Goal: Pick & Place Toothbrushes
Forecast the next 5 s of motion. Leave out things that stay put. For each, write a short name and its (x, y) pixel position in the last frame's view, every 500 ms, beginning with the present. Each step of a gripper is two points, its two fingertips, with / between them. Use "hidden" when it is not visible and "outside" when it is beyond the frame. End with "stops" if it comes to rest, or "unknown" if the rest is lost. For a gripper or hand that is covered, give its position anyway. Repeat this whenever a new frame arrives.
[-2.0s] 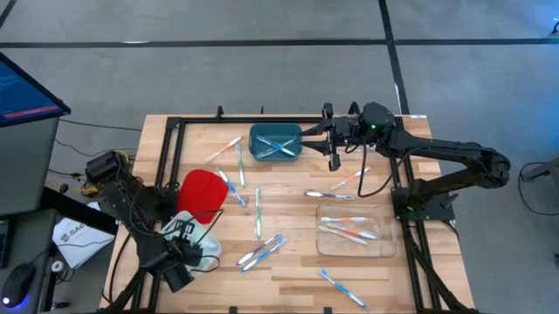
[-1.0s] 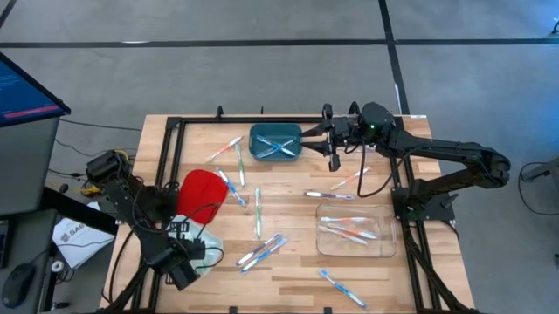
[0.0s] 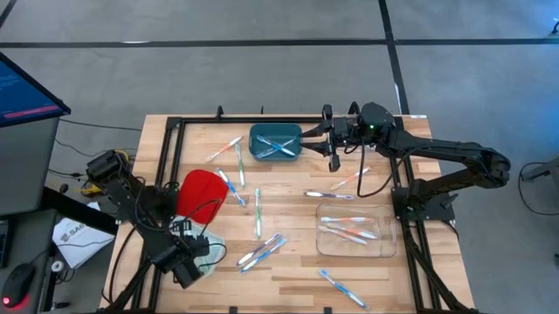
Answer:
white square container: (190, 247) (190, 247) (190, 247) (190, 247) (190, 247) (190, 249) (189, 250) (188, 252) (188, 254) (188, 255) (188, 259)
robot's left gripper: (189, 248)/(189, 253) (185, 240)/(186, 248) (218, 222)/(218, 222) (224, 228)/(224, 228) (219, 237)/(219, 237) (216, 238)/(216, 238) (222, 242)/(222, 243) (211, 251)/(211, 251) (225, 245)/(225, 245) (225, 254)/(225, 254) (209, 261)/(209, 261)

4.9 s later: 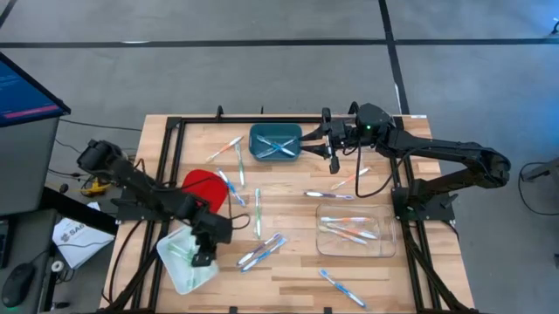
robot's left gripper: (214, 259)/(214, 259) (220, 251)/(220, 251) (248, 222)/(248, 222) (269, 207)/(269, 207) (276, 209)/(276, 209) (276, 209)/(276, 209) (276, 209)/(276, 209) (277, 203)/(277, 203) (277, 205)/(277, 205) (258, 176)/(258, 176) (256, 181)/(256, 181)
robot's right gripper: (299, 148)/(298, 141) (299, 148)/(299, 141) (313, 163)/(310, 155) (323, 156)/(320, 148) (325, 169)/(322, 161) stops

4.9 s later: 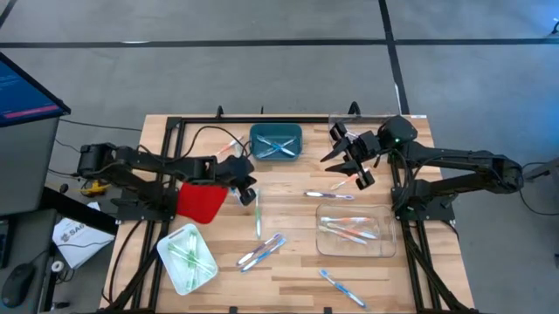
robot's left gripper: (256, 180)/(256, 180) (255, 187)/(255, 187) (263, 204)/(263, 204) (265, 230)/(265, 230) (263, 253)/(263, 253) (258, 279)/(258, 279) (246, 281)/(246, 281) (248, 282)/(248, 282) (249, 284)/(249, 284) stops
robot's right gripper: (324, 169)/(320, 161) (324, 169)/(320, 161) (324, 169)/(320, 161) (324, 170)/(320, 162) (326, 193)/(321, 186) (317, 235)/(312, 227) outside/(299, 311) outside/(330, 312) outside/(347, 311) (351, 307)/(357, 299) (350, 302)/(359, 292)

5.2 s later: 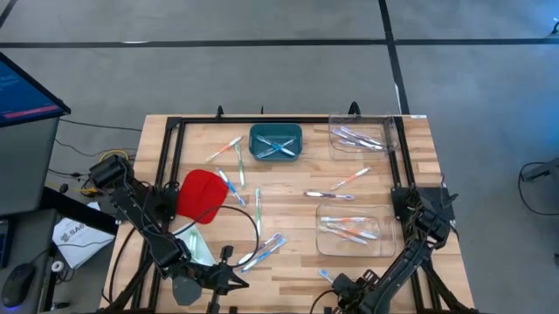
blue toothbrush: (342, 289) (342, 289) (339, 286) (320, 248) (301, 209) (283, 172) (273, 139) (267, 141) (268, 137) (274, 137) (277, 140)
robot's left gripper: (248, 287)/(248, 287) (248, 288)/(248, 288) (247, 290)/(247, 290) (249, 281)/(248, 282) (238, 211)/(238, 211) (247, 188)/(247, 188) (244, 192)/(243, 192) (243, 195)/(243, 195) (242, 196)/(242, 197) stops
robot's right gripper: (349, 299)/(358, 290) (352, 301)/(355, 298) (347, 295)/(348, 295) (315, 277)/(316, 276) (299, 226)/(299, 225) (294, 177)/(294, 177) (285, 138)/(285, 137) (278, 139)/(278, 138) (280, 141)/(280, 140) (286, 143)/(286, 143) (285, 147)/(286, 147)

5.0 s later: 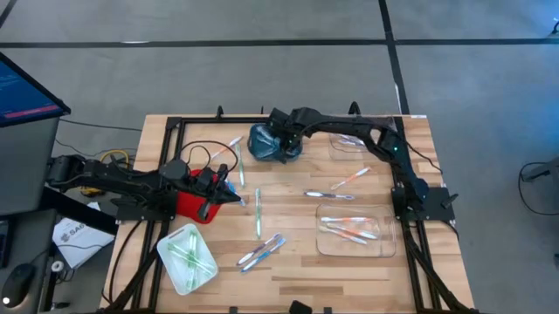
robot's left gripper: (241, 200)/(241, 200) (241, 200)/(241, 200) (241, 200)/(241, 200) (241, 202)/(241, 202) (240, 204)/(240, 204) (239, 204)/(239, 205) (235, 213)/(235, 213) (233, 219)/(232, 219) (234, 220)/(234, 220) (249, 223)/(249, 223) (275, 202)/(275, 203)
robot's right gripper: (285, 147)/(286, 147) (289, 146)/(290, 145) (290, 151)/(290, 149) (288, 151)/(290, 146) (274, 137)/(277, 126) (283, 155)/(287, 144) (284, 177)/(289, 163) (283, 181)/(289, 167) (279, 189)/(285, 176) (282, 191)/(285, 178) (281, 161)/(284, 146)

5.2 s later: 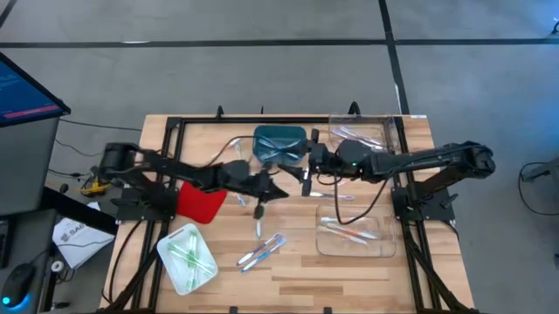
purple toothbrush: (329, 195) (329, 195) (329, 195) (329, 195) (329, 195) (329, 195) (323, 190) (305, 180) (280, 171) (263, 168) (252, 169)
robot's left gripper: (288, 197)/(288, 197) (312, 190)/(311, 195) (319, 189)/(319, 199) (317, 191)/(317, 200) (316, 194)/(315, 203) (314, 193)/(314, 198) (309, 195)/(309, 195) (293, 182)/(293, 183) (268, 174)/(268, 176) (253, 174)/(252, 176) (248, 179)/(248, 180)
robot's right gripper: (278, 164)/(281, 150) (300, 157)/(303, 145) (303, 163)/(306, 150) (303, 162)/(306, 150) (303, 162)/(306, 150) (303, 162)/(306, 150) (302, 166)/(305, 152) (305, 178)/(306, 162) (306, 186)/(307, 169) (300, 173)/(302, 157) (299, 167)/(302, 149)

